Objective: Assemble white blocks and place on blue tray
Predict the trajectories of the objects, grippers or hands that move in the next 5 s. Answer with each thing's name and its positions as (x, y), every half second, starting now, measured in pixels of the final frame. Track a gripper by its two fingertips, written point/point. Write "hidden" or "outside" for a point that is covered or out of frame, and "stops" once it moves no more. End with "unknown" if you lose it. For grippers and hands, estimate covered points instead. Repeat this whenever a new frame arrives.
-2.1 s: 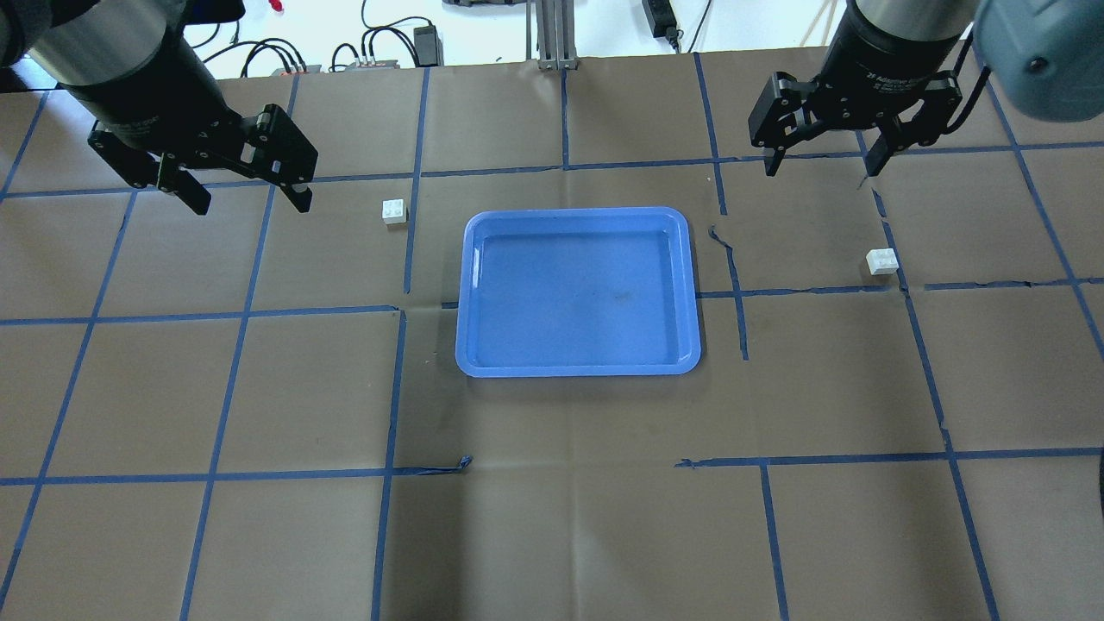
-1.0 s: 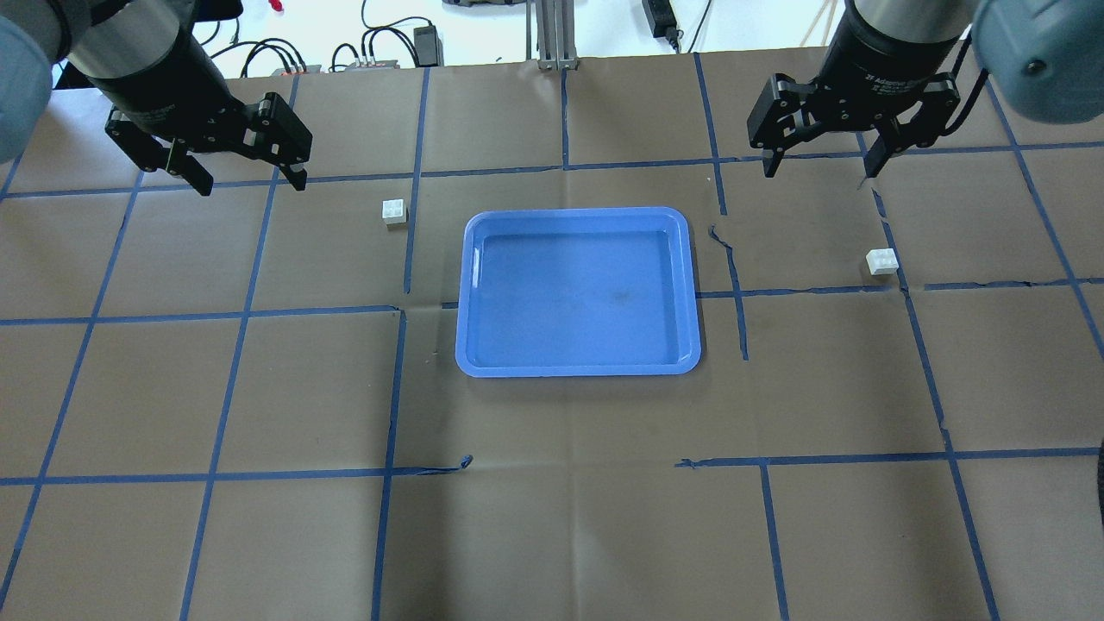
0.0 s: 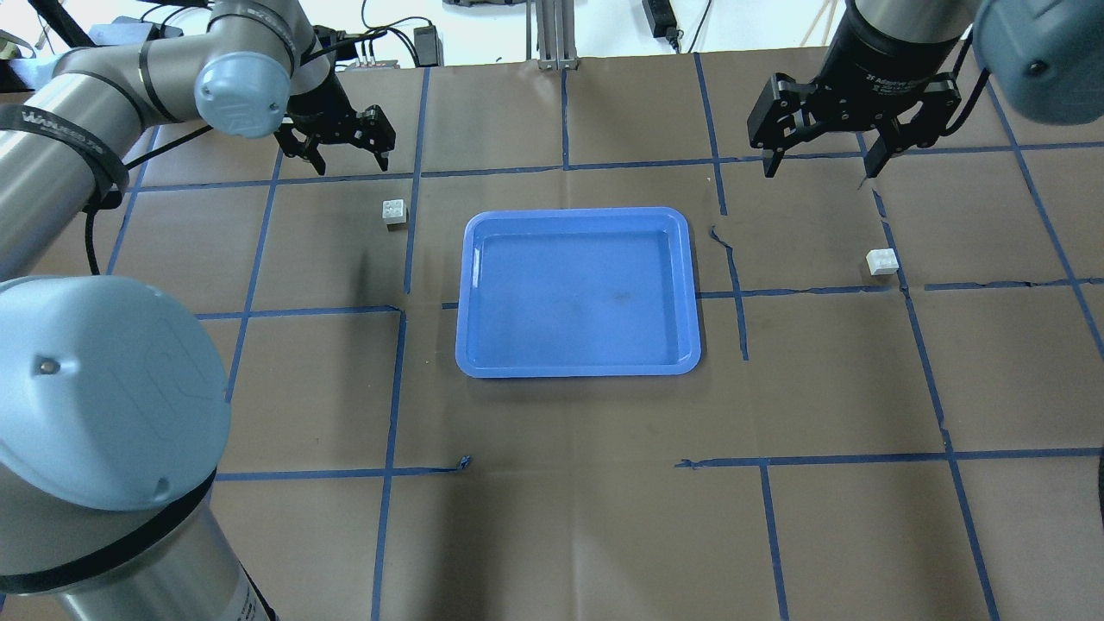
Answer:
white block: (393, 212) (393, 212) (393, 212) (391, 198) (440, 196) hidden hidden hidden hidden (561, 304) (561, 304)
robot's left gripper: (310, 172)/(369, 167) (347, 205)/(401, 201) (361, 216)/(407, 213) (372, 212)/(394, 211) (409, 197)/(431, 195) (498, 238)/(521, 241) (536, 277)/(553, 292) (544, 277)/(551, 297) (545, 290)/(551, 310) (551, 283)/(561, 315) (527, 234)/(552, 286)
robot's right gripper: (771, 170)/(863, 171) (771, 170)/(863, 171) (771, 170)/(863, 171) (771, 170)/(864, 171) (771, 170)/(864, 171) (773, 169)/(866, 170) (830, 163)/(917, 149) (959, 174)/(1018, 135) (1016, 185)/(1020, 125) (973, 226)/(950, 167) (934, 269)/(911, 216)

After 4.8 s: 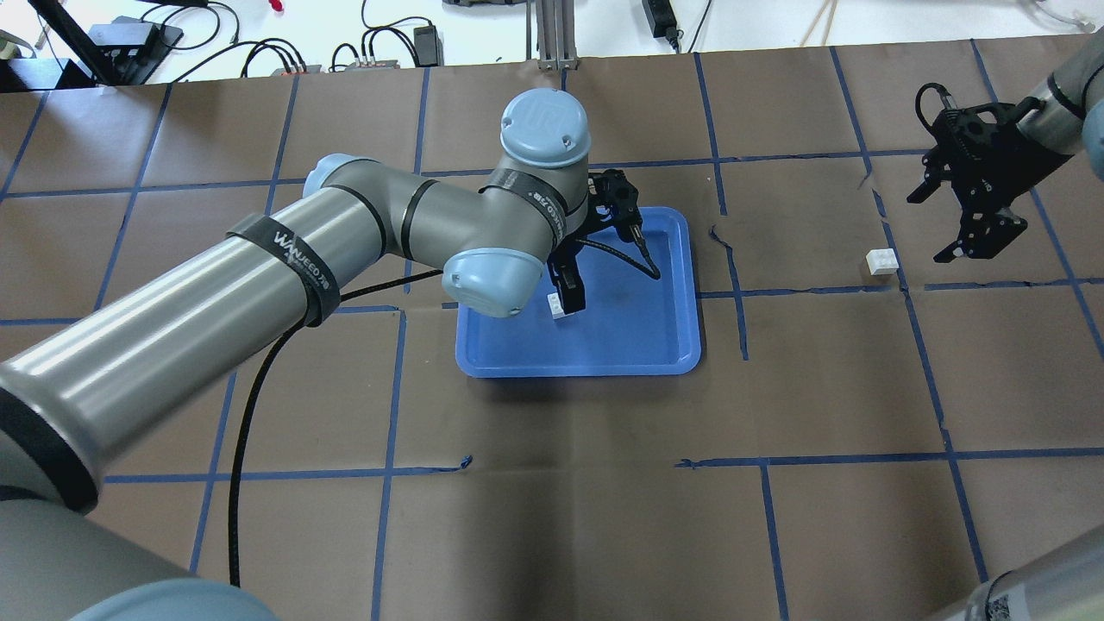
white block: (881, 262) (881, 262) (881, 262) (881, 262) (883, 262) (896, 229) (813, 206) (697, 201) (619, 241) (598, 274) (588, 293)
robot's left gripper: (541, 249)/(561, 302) (479, 218)/(519, 266) (393, 209)/(459, 242) (314, 213)/(394, 233) (279, 223)/(366, 236) (247, 226)/(338, 233) (230, 232)/(323, 238) (223, 242)/(318, 248) stops
robot's right gripper: (939, 256)/(915, 201) (918, 285)/(897, 233) (898, 295)/(881, 244) (898, 293)/(882, 242) (893, 278)/(885, 252) (906, 242)/(901, 221) (844, 210)/(839, 188) (702, 216)/(700, 194) (620, 251)/(619, 230) (605, 289)/(604, 268) (594, 304)/(594, 283)

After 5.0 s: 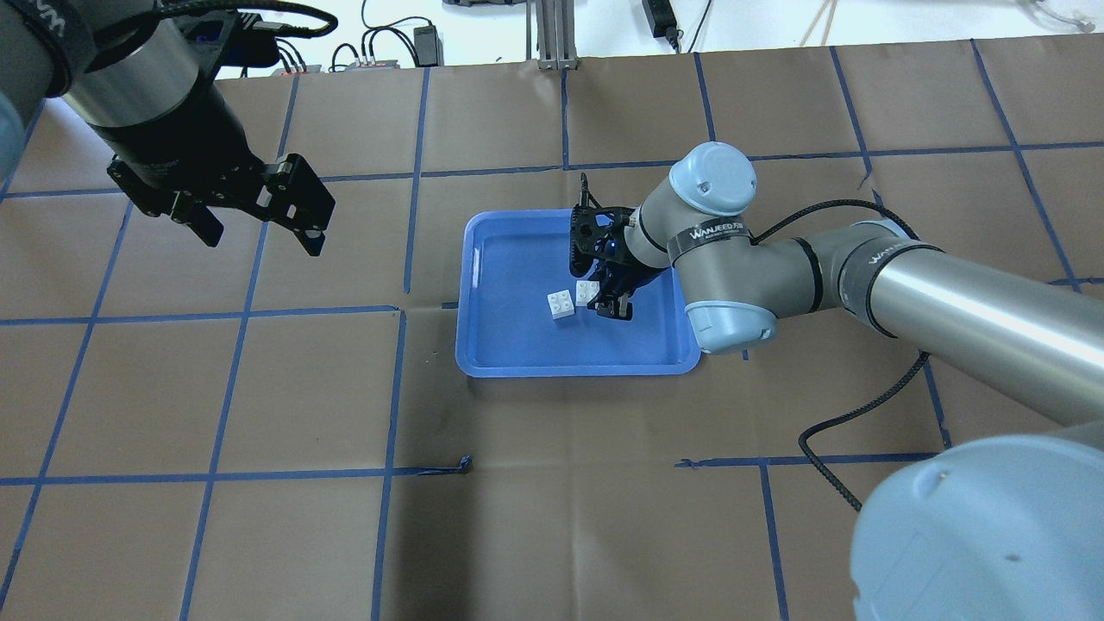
robot's right gripper: (594, 305)/(594, 283) (588, 312)/(588, 291) (587, 315)/(588, 294) (587, 316)/(588, 296) (586, 317)/(587, 296) (586, 317)/(587, 296) (586, 318)/(587, 295) (585, 319)/(587, 292) (592, 312)/(597, 259) (643, 280)/(663, 229) (704, 240)/(754, 202)

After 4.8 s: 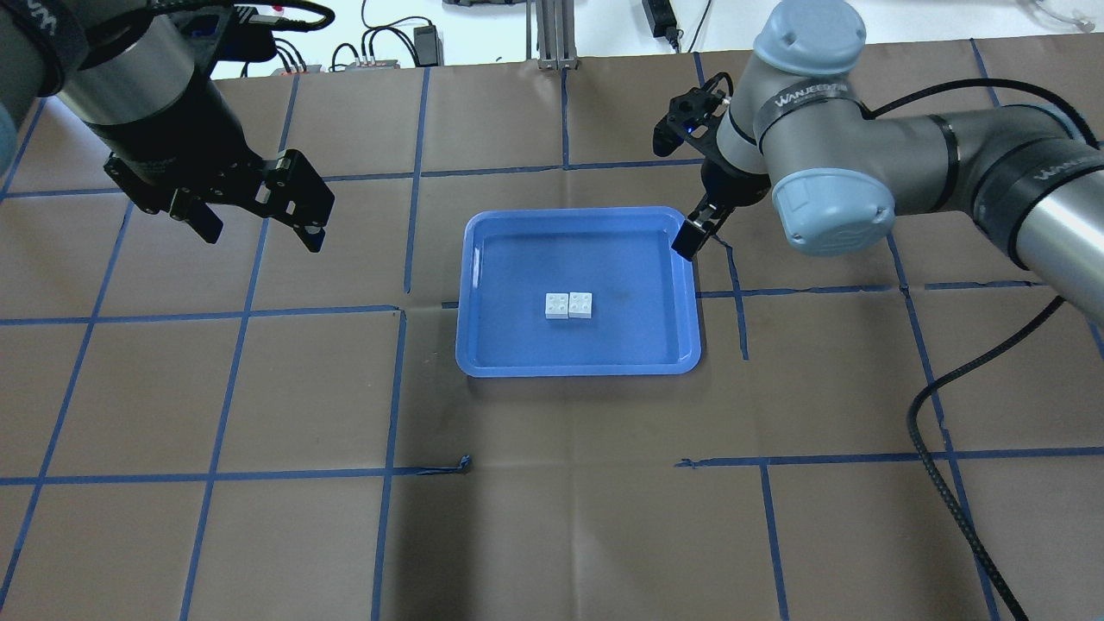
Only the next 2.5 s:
robot's right gripper: (686, 254)/(725, 210) (745, 203)/(814, 180) (791, 153)/(879, 142) (816, 138)/(917, 135) (791, 167)/(893, 168) (780, 181)/(880, 182)

